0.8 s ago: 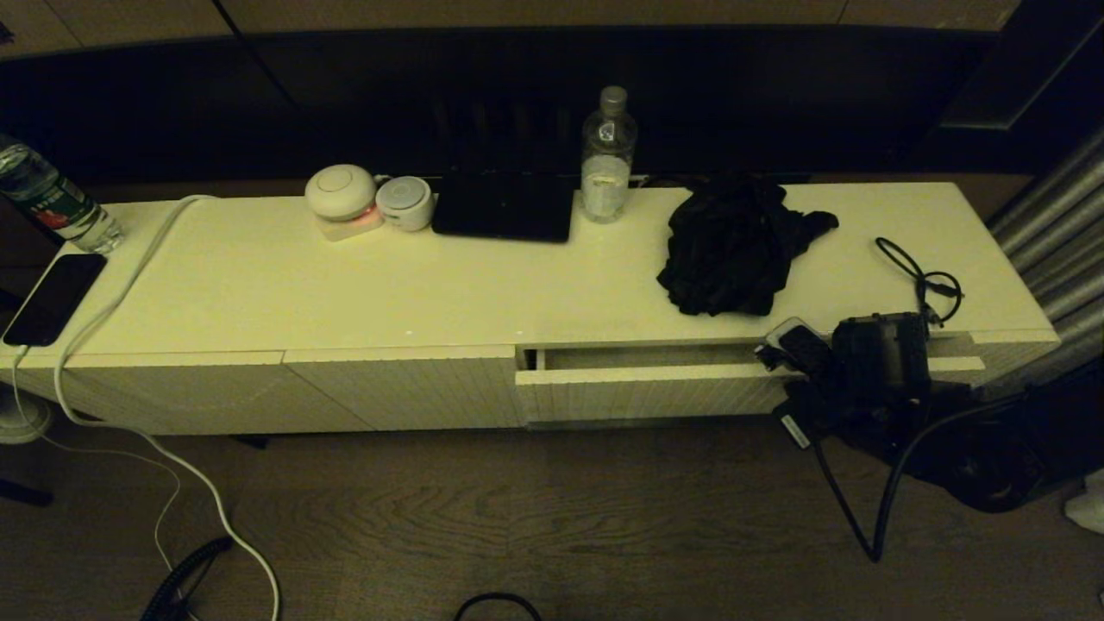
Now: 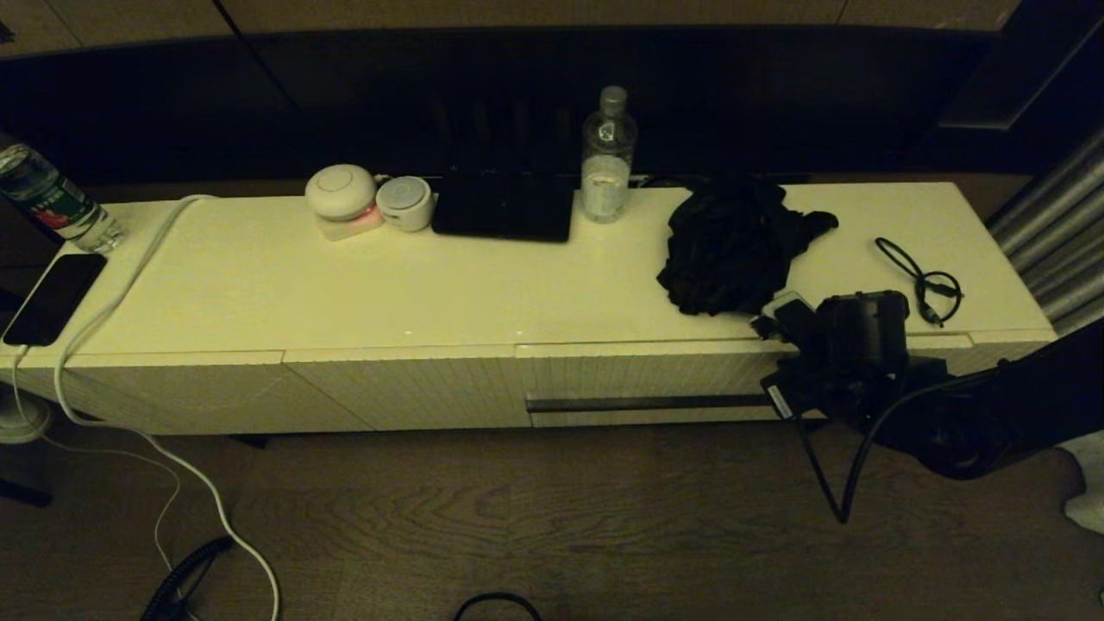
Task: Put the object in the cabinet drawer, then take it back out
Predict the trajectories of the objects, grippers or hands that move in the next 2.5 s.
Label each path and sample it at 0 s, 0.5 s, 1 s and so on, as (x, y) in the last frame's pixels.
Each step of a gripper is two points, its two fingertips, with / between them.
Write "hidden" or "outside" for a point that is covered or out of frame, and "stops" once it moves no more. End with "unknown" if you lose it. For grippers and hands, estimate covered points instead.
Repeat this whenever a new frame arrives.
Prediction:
robot's right gripper: (783, 362)/(784, 361) (837, 376)/(838, 375) (1058, 420)/(1061, 419) outside outside outside

